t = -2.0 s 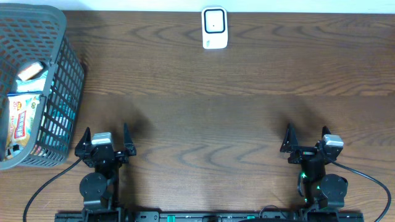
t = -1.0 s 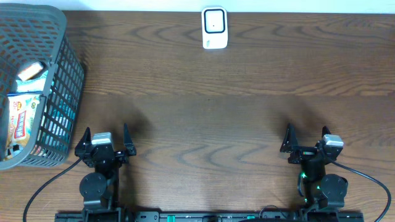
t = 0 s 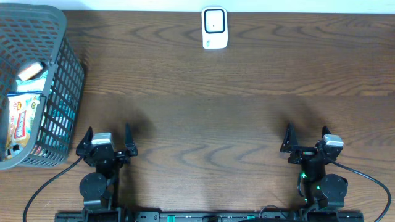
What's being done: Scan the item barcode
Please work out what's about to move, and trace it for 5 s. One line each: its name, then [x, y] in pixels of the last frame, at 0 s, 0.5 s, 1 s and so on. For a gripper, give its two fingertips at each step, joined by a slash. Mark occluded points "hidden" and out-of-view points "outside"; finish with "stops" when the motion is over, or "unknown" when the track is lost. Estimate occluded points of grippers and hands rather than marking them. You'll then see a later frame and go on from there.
yellow and white snack bag: [25, 125] [25, 125] [25, 125] [25, 125] [25, 125] hidden [25, 125] [25, 125] [25, 125] [27, 122] [34, 112]
robot's left gripper: [93, 126]/[126, 124] [98, 128]/[131, 127] [113, 129]/[144, 133] [107, 110]/[139, 111] [93, 62]/[130, 63] outside/[8, 29] outside [31, 127]/[14, 102] [35, 126]/[31, 119] [10, 112]/[10, 111] outside

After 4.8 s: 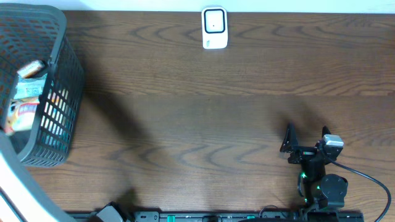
yellow and white snack bag: [35, 113] [34, 112] [34, 112] [33, 110] [17, 81] [89, 75] [158, 91] [180, 104] [194, 112] stops
robot's left gripper: outside outside [35, 129]/[32, 102] [34, 109]/[34, 108] outside [99, 54]/[100, 53] [172, 97]/[173, 96] [191, 109]/[199, 107] [184, 91]/[212, 87] outside/[25, 20] outside

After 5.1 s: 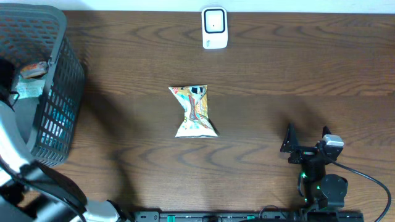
light teal packet: [31, 88] [31, 88] [32, 85] [33, 83] [67, 89] [151, 105] [235, 121] [233, 121] stops
robot's left gripper: outside/[4, 63] [19, 99]/[26, 72] [25, 98]/[29, 84] [27, 95]/[28, 93] outside [155, 51]/[156, 51] [233, 115]/[234, 115] [206, 67]/[238, 72] outside/[9, 23] outside [32, 123]/[14, 101]

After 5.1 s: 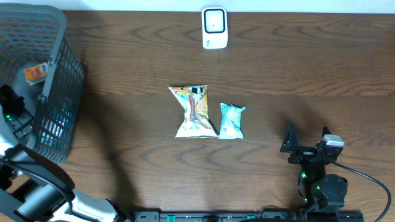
blue mouthwash bottle: [57, 120] [54, 121] [52, 122] [41, 110] [26, 90] [11, 70] [106, 87] [200, 103] [257, 113] stops
robot's left gripper: [36, 124]/[16, 101] [63, 133]/[48, 114] [54, 136]/[47, 121] [46, 135]/[43, 117] [18, 100]/[12, 77] [1, 71]/outside [163, 70]/[180, 57] [240, 99]/[259, 96] [246, 113]/[268, 113] [228, 68]/[261, 70] [24, 45]/[55, 14]

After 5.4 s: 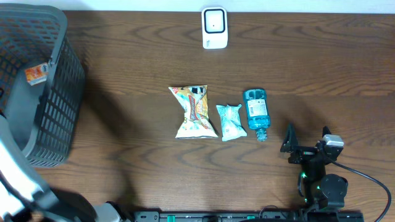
small orange and white box: [36, 73] [36, 73] hidden hidden hidden hidden hidden [158, 112] [156, 114] [155, 116] [154, 118]
robot's left gripper: outside [13, 84]/[14, 56] [35, 85]/[37, 59] [34, 83]/[36, 69] [10, 73]/[10, 71] [23, 33]/[24, 32] [143, 101]/[145, 100] [145, 114]/[166, 101] [96, 8]/outside [33, 42]/[88, 32] [23, 111]/[76, 111]
robot's right gripper: [291, 124]/[323, 127] [291, 124]/[323, 127] [291, 124]/[323, 127] [291, 124]/[323, 127] [291, 124]/[323, 127] [291, 124]/[323, 127] [291, 124]/[323, 127] [291, 124]/[323, 127] [291, 124]/[323, 127] [291, 124]/[323, 127] [278, 126]/[303, 125]

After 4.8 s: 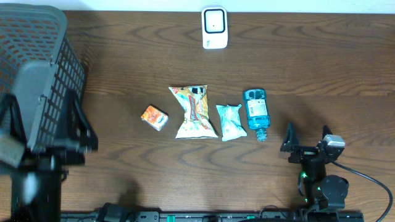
light teal packet: [231, 122] [231, 122] [231, 122] [231, 122] [231, 122] [231, 122] [232, 122] [235, 124] [240, 117] [244, 101] [247, 91]
robot's left gripper: [19, 86]/[75, 83] [14, 145]/[66, 147] outside/[51, 196] outside/[31, 192] outside/[29, 181] [27, 171]/[65, 158] [44, 168]/[81, 153] [49, 171]/[86, 156] [58, 167]/[93, 152] [65, 167]/[99, 152] [75, 140]/[101, 125]
robot's right gripper: [291, 123]/[323, 126] [255, 146]/[268, 136] [245, 163]/[252, 149] [261, 131]/[285, 131] [220, 91]/[248, 89] [218, 110]/[240, 112] [222, 114]/[242, 114] [230, 115]/[230, 115] [242, 96]/[243, 96] [251, 80]/[251, 80] [253, 54]/[254, 54]

